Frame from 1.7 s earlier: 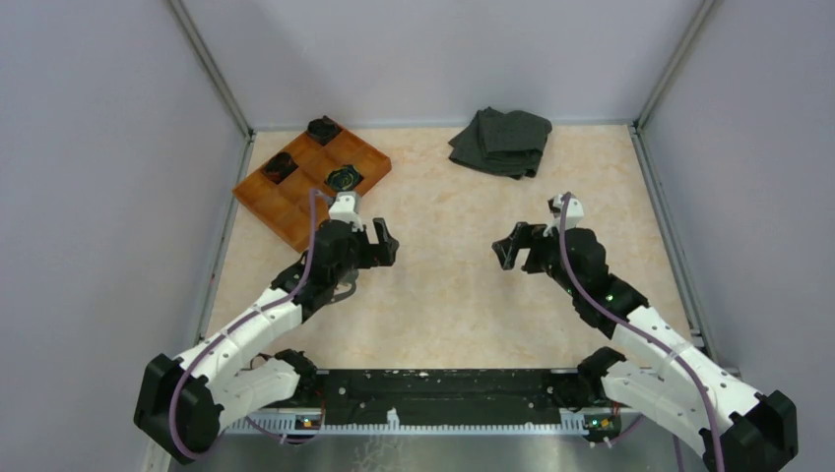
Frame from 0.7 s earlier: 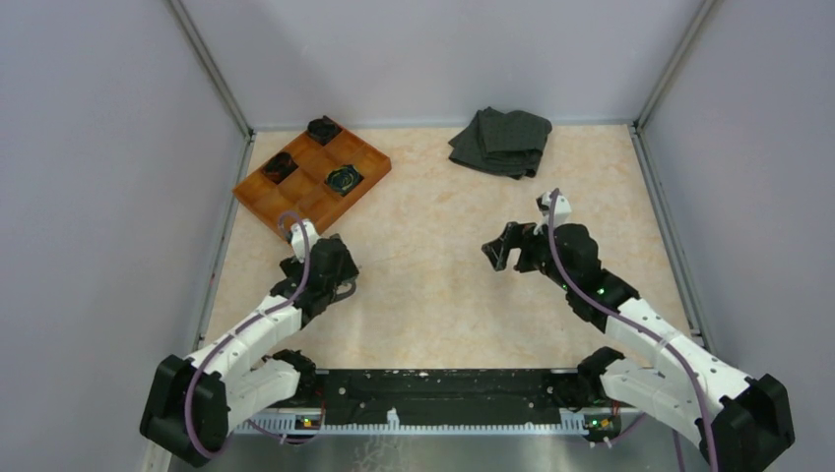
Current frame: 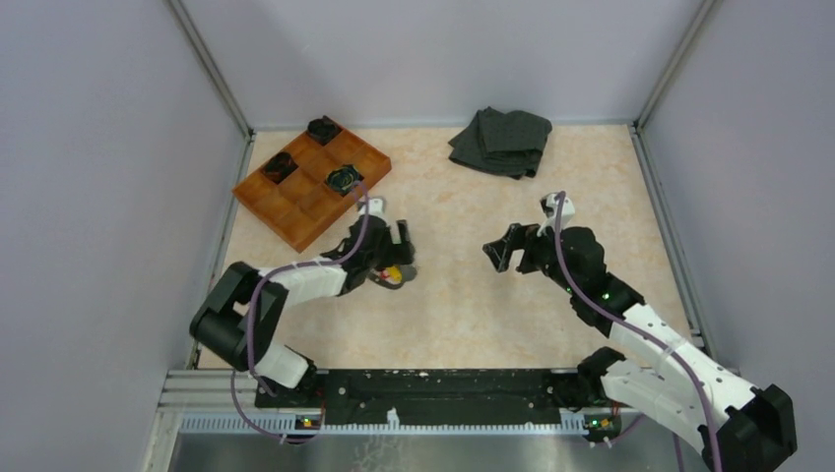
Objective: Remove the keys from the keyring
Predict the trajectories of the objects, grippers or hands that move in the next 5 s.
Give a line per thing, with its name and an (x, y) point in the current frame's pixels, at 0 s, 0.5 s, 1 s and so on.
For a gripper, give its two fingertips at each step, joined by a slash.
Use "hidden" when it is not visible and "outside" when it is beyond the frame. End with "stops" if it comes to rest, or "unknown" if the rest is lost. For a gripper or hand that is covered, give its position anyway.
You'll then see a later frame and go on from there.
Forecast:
large metal keyring with keys: (390, 272) (423, 286) (428, 288) (428, 288) (428, 288) (428, 289) (425, 282) (414, 259) (431, 246) (440, 237) (447, 239)
robot's left gripper: (381, 254)/(412, 251) (400, 269)/(432, 272) (369, 287)/(397, 279) (365, 286)/(392, 278) (364, 284)/(390, 276) (363, 284)/(390, 276) (379, 263)/(401, 266) (388, 245)/(407, 259) (395, 232)/(411, 260) (431, 242)/(443, 268) (439, 234)/(447, 253)
robot's right gripper: (485, 246)/(517, 240) (470, 270)/(499, 263) (429, 269)/(444, 262) (405, 256)/(417, 252) (410, 259)/(418, 258) (410, 258)/(411, 258) (409, 254)/(409, 254) (420, 235)/(421, 235) (434, 217)/(435, 217) (453, 202)/(454, 202) (457, 206)/(457, 205)

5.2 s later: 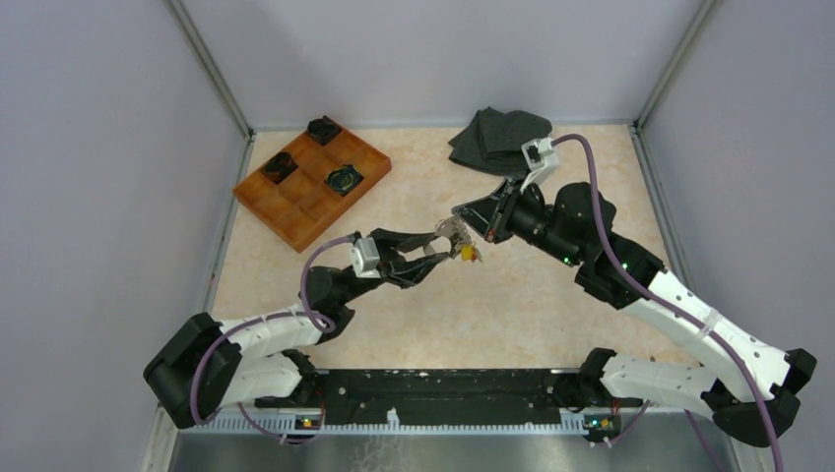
large metal keyring with keys: (450, 240) (450, 240) (449, 241) (451, 250) (440, 275) (430, 311) (433, 297) (437, 270) (443, 258) (446, 253) (451, 254)
robot's left gripper: (441, 234)/(448, 251) (445, 235)/(450, 244) (448, 233)/(452, 240) (451, 233)/(452, 234) (456, 230)/(456, 230) (443, 300)/(443, 300) (447, 279)/(447, 279) (450, 252)/(450, 252) (456, 240)/(456, 240) (459, 236)/(459, 236) (464, 237)/(464, 237)
robot's right gripper: (455, 207)/(456, 207) (453, 209)/(454, 209) (456, 210)/(457, 210) (457, 215)/(458, 215) (467, 254)/(497, 245) (467, 283)/(492, 261) (469, 303)/(480, 280) (467, 306)/(472, 283) (458, 303)/(460, 290) (453, 298)/(456, 286) (452, 293)/(455, 281)

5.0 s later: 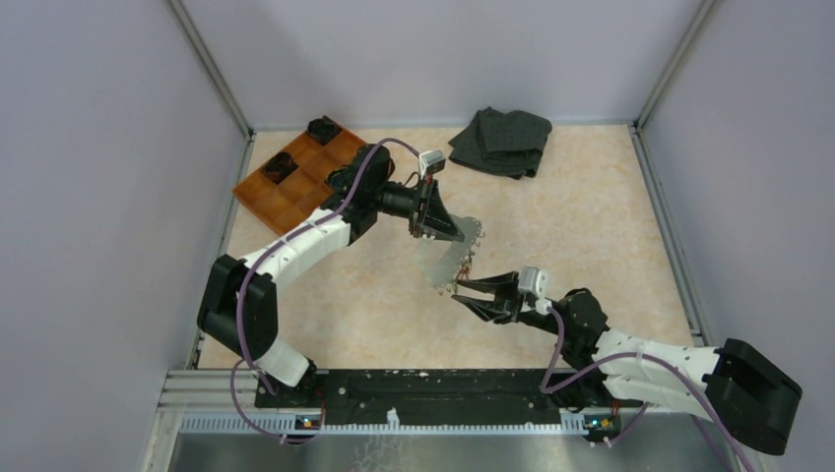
large metal keyring with keys: (451, 254) (454, 256) (457, 257) (457, 257) (452, 258) (443, 256) (437, 254) (435, 255) (433, 257) stops
robot's left gripper: (464, 237)/(464, 237) (467, 239)/(467, 239) (469, 242)/(469, 242) (471, 241)/(471, 241) (467, 241)/(467, 241) (458, 240)/(458, 240) (450, 239)/(450, 239) (449, 238)/(449, 238) (449, 243)/(449, 243) stops

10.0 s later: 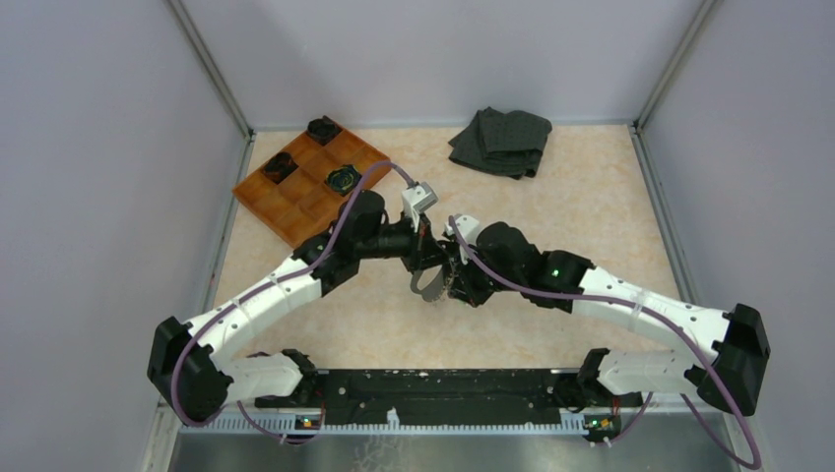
large metal keyring with keys: (433, 270) (435, 271) (437, 271) (439, 271) (440, 270) (437, 267) (437, 266) (437, 290) (437, 308) stops
robot's left gripper: (453, 258)/(453, 258) (453, 259)/(453, 259) (453, 258)/(453, 258) (453, 259)/(453, 259) (452, 257)/(452, 257) (449, 254)/(449, 254) (446, 252)/(446, 252) (444, 279)/(444, 279) (439, 295)/(439, 295) (423, 290)/(432, 294) (415, 282)/(426, 289)
robot's right gripper: (450, 292)/(450, 292) (450, 291)/(451, 291) (452, 291)/(453, 290) (454, 291)/(455, 290) (457, 289)/(458, 288) (460, 290)/(461, 290) (461, 291)/(461, 291) (463, 316)/(464, 316) (461, 323)/(462, 322) (458, 322)/(459, 321) (449, 310)/(450, 309)

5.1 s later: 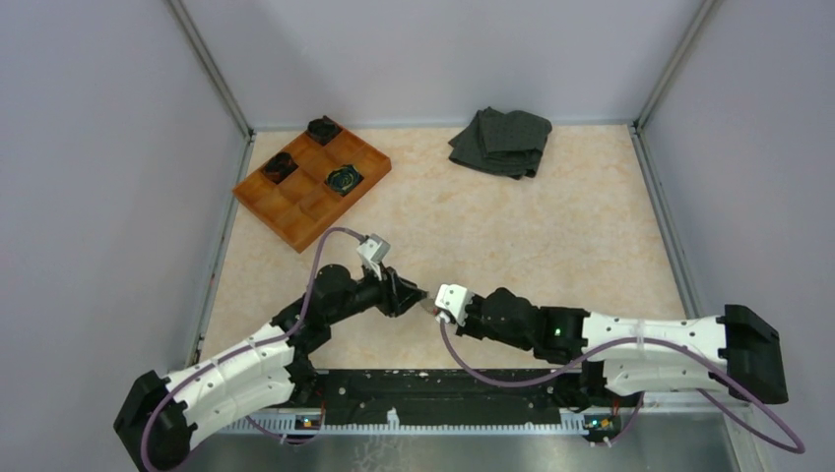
large metal keyring with keys: (438, 313) (438, 325) (432, 345) (432, 360) (432, 363) (433, 363) (434, 361) (434, 357) (438, 361) (446, 366) (470, 357)
robot's left gripper: (417, 286)/(425, 292) (423, 300)/(426, 311) (431, 309)/(430, 326) (444, 327)/(437, 344) (453, 339)/(446, 355) (456, 342)/(448, 358) (457, 346)/(452, 354) (457, 344)/(454, 349) (460, 342)/(460, 342) (466, 336)/(466, 336) (469, 332)/(469, 332)
robot's right gripper: (448, 309)/(448, 308) (445, 317)/(446, 316) (445, 335)/(445, 334) (449, 346)/(449, 345) (450, 349)/(450, 348) (450, 348)/(450, 347) (452, 347)/(452, 346) (454, 344)/(453, 343) (457, 341)/(457, 340) (464, 329)/(464, 328) (474, 321)/(474, 320)

